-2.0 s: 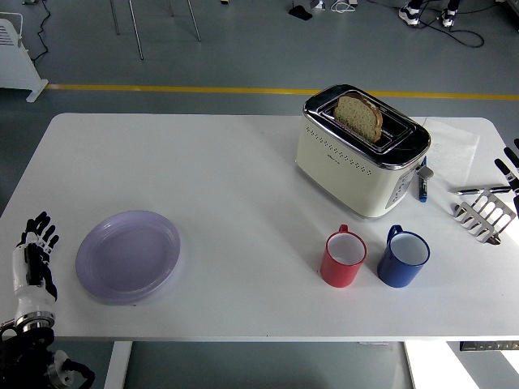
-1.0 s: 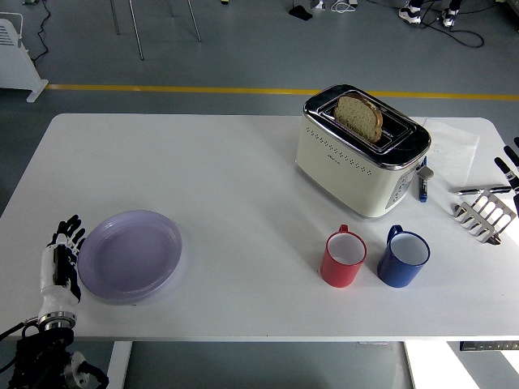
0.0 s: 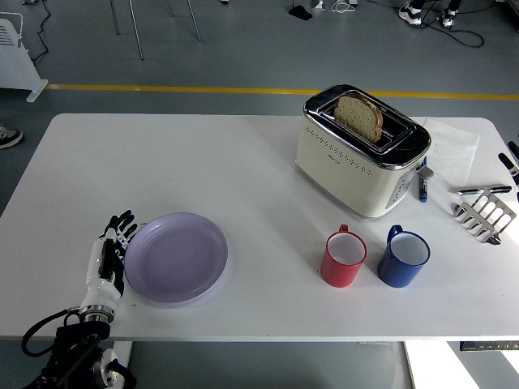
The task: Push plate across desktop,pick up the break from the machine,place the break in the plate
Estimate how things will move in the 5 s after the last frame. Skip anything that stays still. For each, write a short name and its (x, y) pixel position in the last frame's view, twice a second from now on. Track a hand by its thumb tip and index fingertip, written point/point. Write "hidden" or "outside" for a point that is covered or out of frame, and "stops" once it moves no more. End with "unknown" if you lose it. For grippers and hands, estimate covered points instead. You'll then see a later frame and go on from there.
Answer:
purple plate: (176, 259) (198, 265) (210, 268) (223, 271) (233, 276) (240, 281) (243, 283) stops
left robot hand: (114, 217)/(130, 211) (137, 217)/(153, 212) (152, 218)/(168, 213) (168, 212)/(186, 209) (181, 209)/(200, 207) (188, 210)/(208, 208) (185, 206)/(205, 204) (128, 184)/(148, 179) (56, 170)/(82, 160) (16, 171)/(45, 160) (4, 178)/(35, 166)
right robot hand: outside outside outside outside outside outside outside outside (459, 74)/(461, 55) (412, 73)/(420, 43) (354, 82)/(361, 40)

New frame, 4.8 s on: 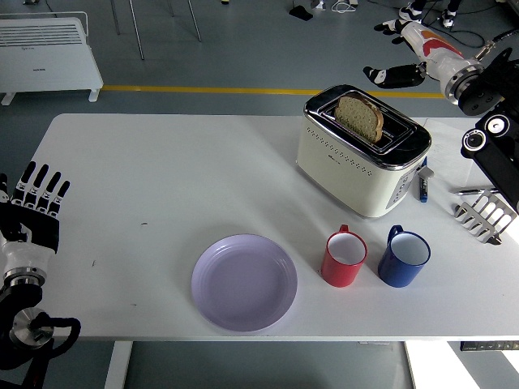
slice of bread: (357, 126) (357, 126) (357, 126) (357, 126) (357, 126) (357, 126) (357, 126) (358, 126) (358, 127) (354, 125) (362, 98)
left robot hand: (2, 175)/(33, 163) (7, 182)/(38, 170) (22, 187)/(51, 175) (27, 183)/(56, 172) (25, 181)/(54, 169) (25, 178)/(54, 167) (24, 176)/(53, 165) (21, 174)/(50, 163) (23, 177)/(52, 166) stops
right robot hand: (365, 70)/(375, 28) (338, 100)/(341, 58) (346, 109)/(352, 77) (350, 113)/(358, 83) (353, 113)/(366, 88) (353, 116)/(366, 94) (354, 112)/(366, 96) (360, 110)/(367, 96) (361, 110)/(368, 98) (352, 105)/(359, 94) (362, 71)/(369, 58)

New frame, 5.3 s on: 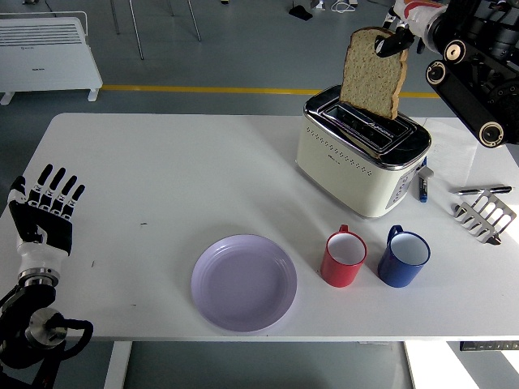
slice of bread: (373, 73) (333, 39) (258, 109) (242, 199) (247, 247) (248, 268) (253, 272) stops
left robot hand: (21, 177)/(50, 166) (20, 174)/(49, 163) (12, 174)/(41, 163) (14, 185)/(43, 173) (14, 183)/(42, 172) (11, 181)/(39, 169) (10, 180)/(39, 168) (8, 179)/(38, 167) (6, 177)/(35, 165) (5, 175)/(34, 162) (6, 172)/(35, 159)
right robot hand: (377, 41)/(384, 27) (349, 2)/(357, 0) (274, 66)/(278, 52) (248, 161)/(252, 146) (251, 213)/(253, 198) (250, 235)/(252, 220) (255, 240)/(256, 226) (259, 240)/(256, 227) (256, 240)/(250, 225) (248, 240)/(237, 213) (256, 183)/(245, 141)

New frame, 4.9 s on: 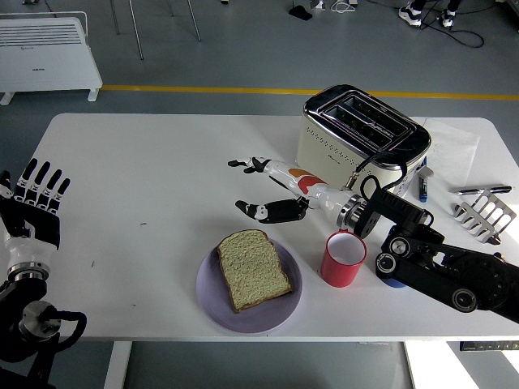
left robot hand: (6, 172)/(35, 160) (6, 171)/(36, 159) (13, 164)/(44, 153) (26, 162)/(56, 152) (24, 159)/(54, 149) (26, 157)/(56, 148) (30, 162)/(60, 152) (33, 166)/(64, 158) (39, 161)/(70, 154) (47, 154)/(78, 148) (48, 152)/(79, 148)
right robot hand: (237, 203)/(229, 164) (333, 99)/(312, 53) (511, 58)/(500, 38) outside outside outside outside outside outside outside outside

